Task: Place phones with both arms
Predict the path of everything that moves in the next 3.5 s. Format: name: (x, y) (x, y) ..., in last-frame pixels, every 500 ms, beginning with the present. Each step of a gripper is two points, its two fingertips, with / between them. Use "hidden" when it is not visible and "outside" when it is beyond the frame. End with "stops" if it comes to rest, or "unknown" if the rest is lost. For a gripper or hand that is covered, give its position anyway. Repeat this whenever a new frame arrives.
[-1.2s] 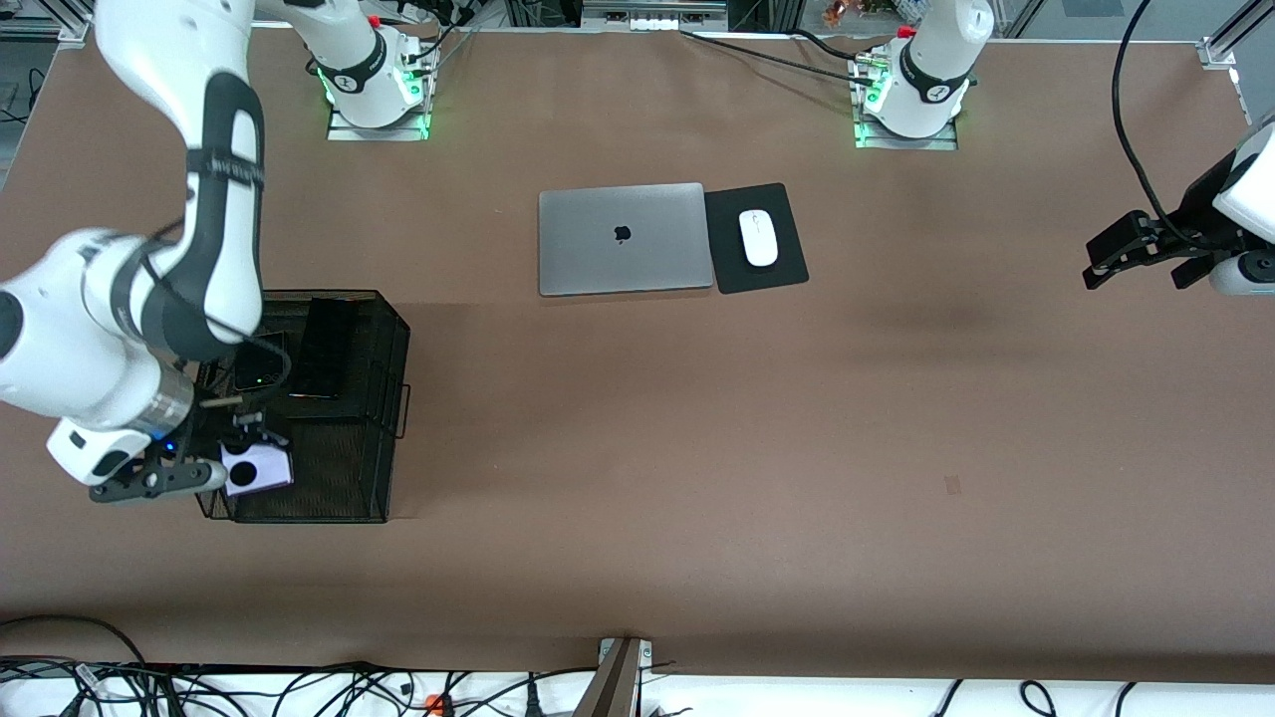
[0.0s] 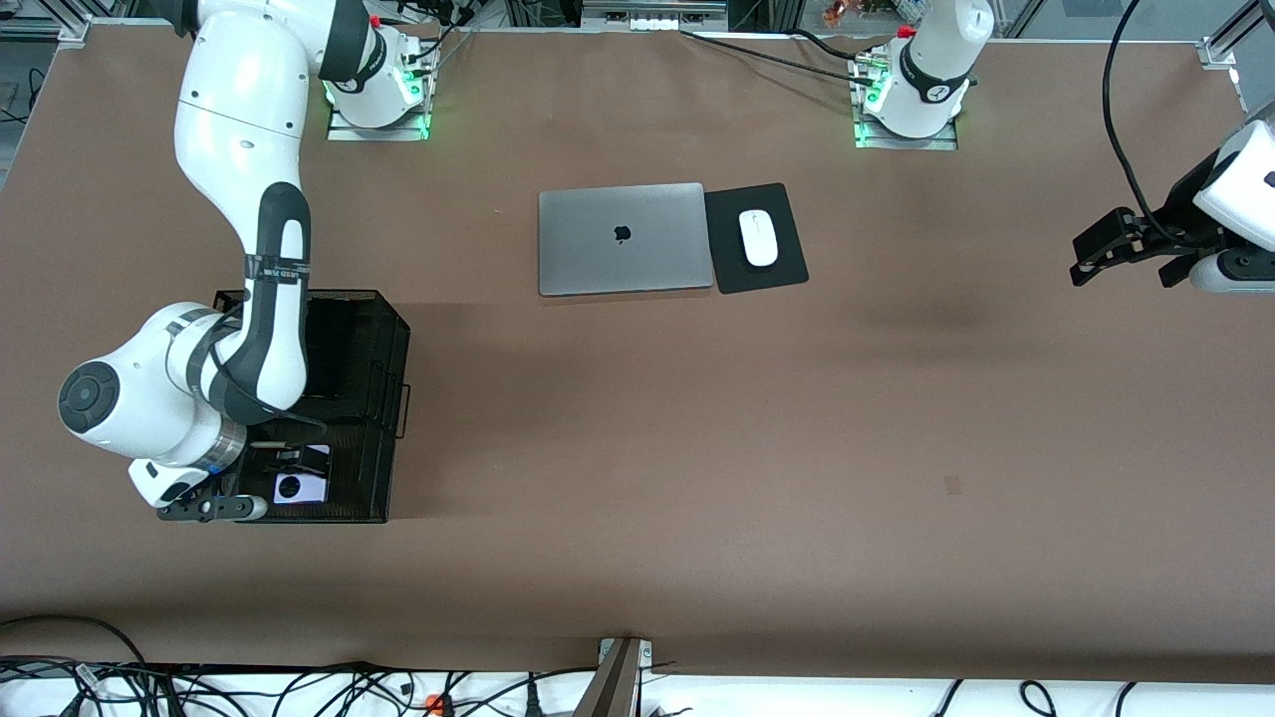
robot's right gripper: (266, 474)/(320, 472) (205, 452)/(270, 447) (212, 390)/(285, 380) (217, 376)/(291, 371) (204, 333)/(281, 331) (126, 287)/(204, 285) (88, 259)/(166, 260) (79, 255)/(159, 257)

